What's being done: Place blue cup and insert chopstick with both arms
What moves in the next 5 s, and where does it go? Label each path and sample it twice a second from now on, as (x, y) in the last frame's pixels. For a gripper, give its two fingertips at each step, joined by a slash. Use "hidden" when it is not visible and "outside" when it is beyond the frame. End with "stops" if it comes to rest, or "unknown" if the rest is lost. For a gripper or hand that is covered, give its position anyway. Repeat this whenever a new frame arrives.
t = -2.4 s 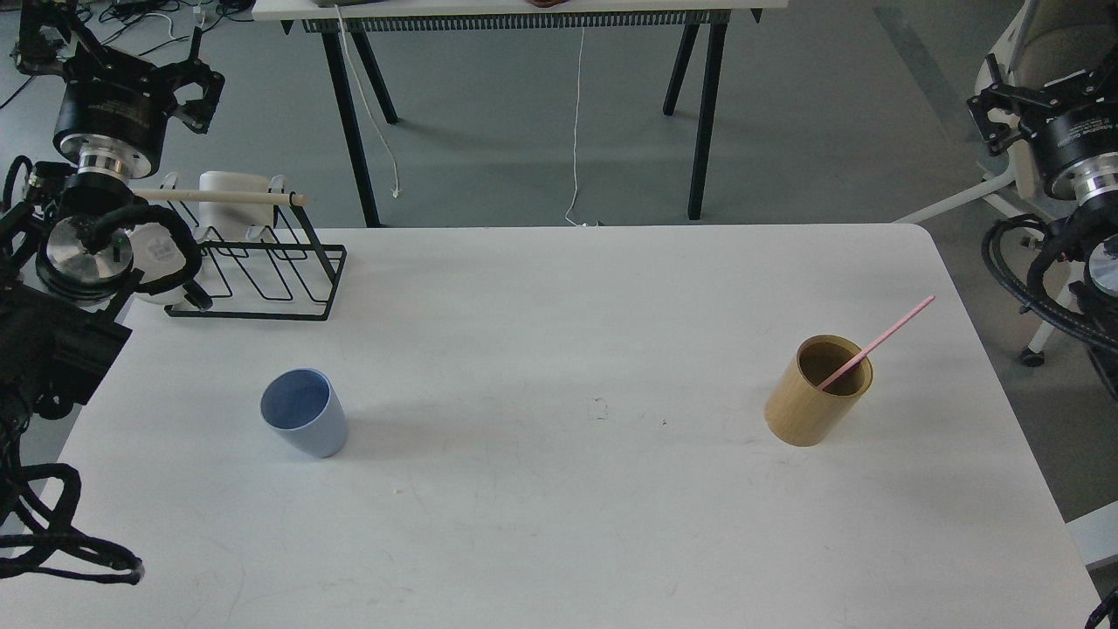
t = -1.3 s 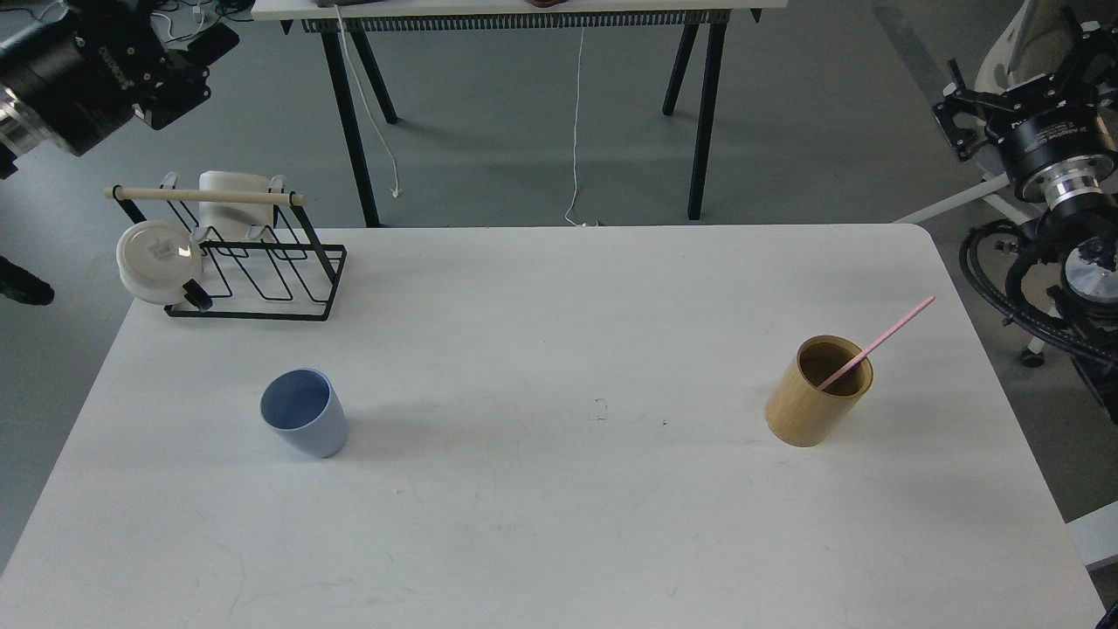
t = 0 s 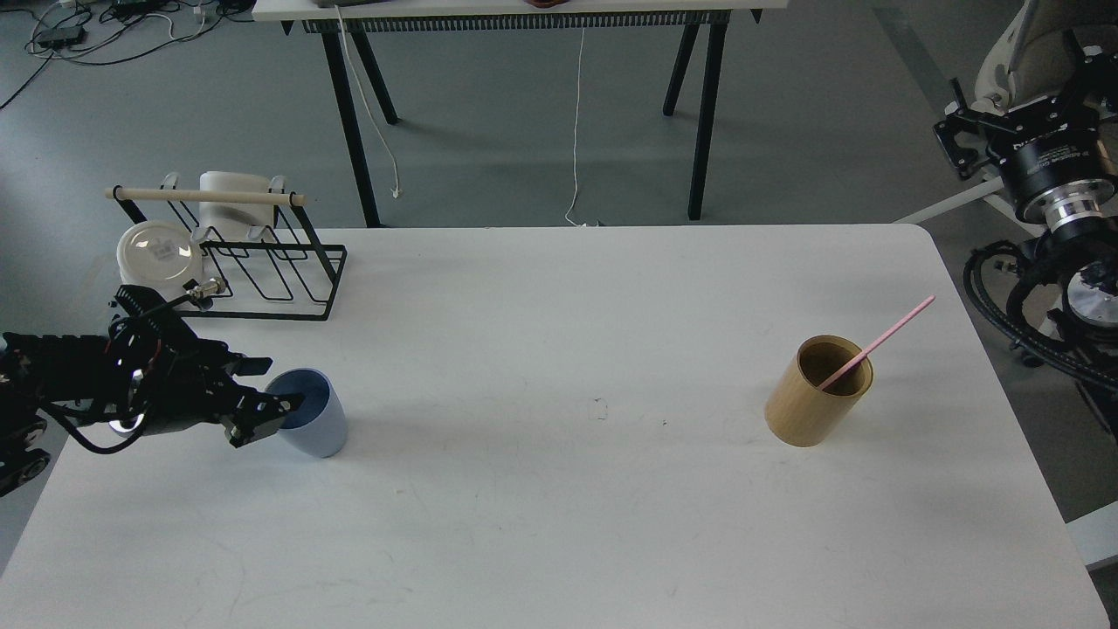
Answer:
blue cup: (304, 412) (321, 414) (431, 353) (612, 388) (642, 429) (621, 445) (630, 450) (645, 454) stops
robot's left gripper: (293, 391)/(266, 362) (300, 389)/(300, 388) (387, 324)/(387, 323) (647, 338)/(646, 335) (634, 422)/(632, 418) (615, 414)/(612, 407) (621, 417)/(615, 405) (650, 375)/(616, 325) (545, 19)/(509, 53) outside/(241, 6) outside/(206, 49)
robot's right gripper: (1062, 38)/(960, 81) (1059, 32)/(956, 74) (1074, 15)/(967, 60) outside outside outside outside outside outside/(1063, 36) outside/(1045, 168) (1039, 197)/(1011, 272)

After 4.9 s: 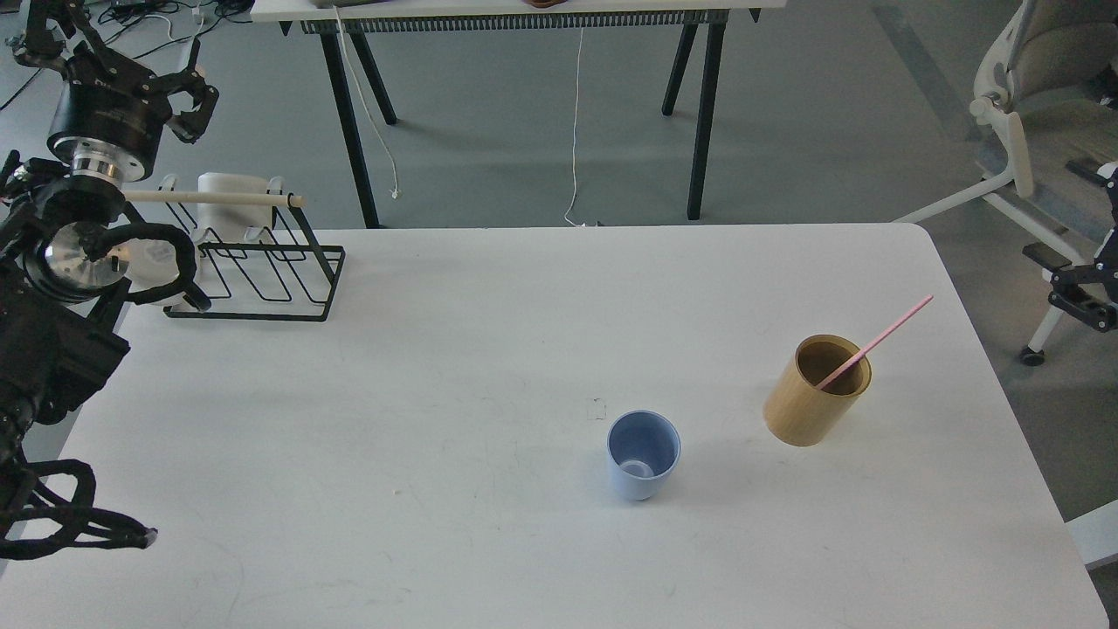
blue cup: (645, 454) (645, 454) (645, 454) (645, 454) (645, 454) (645, 454) (645, 454) (645, 454) (645, 454) (626, 468) (620, 472)
pink chopstick: (858, 358) (858, 358) (858, 358) (854, 357) (851, 343) (875, 293) (887, 225) (729, 273) (676, 370) (650, 413) (643, 425)
robot's left gripper: outside/(204, 49) outside/(211, 47) outside/(211, 47) outside/(207, 47) outside/(205, 47) outside/(199, 44) outside/(192, 42) outside/(192, 44) outside/(192, 48) outside/(186, 48) outside/(181, 47)
robot's right gripper: (1064, 175)/(1027, 252) (950, 282)/(975, 323) (883, 332)/(913, 338) (860, 324)/(868, 324) (863, 322)/(864, 322) (878, 285)/(880, 285) (913, 176)/(914, 176) (734, 233)/(735, 233) (677, 338)/(680, 337) (637, 378)/(668, 367) (675, 218)/(720, 224)

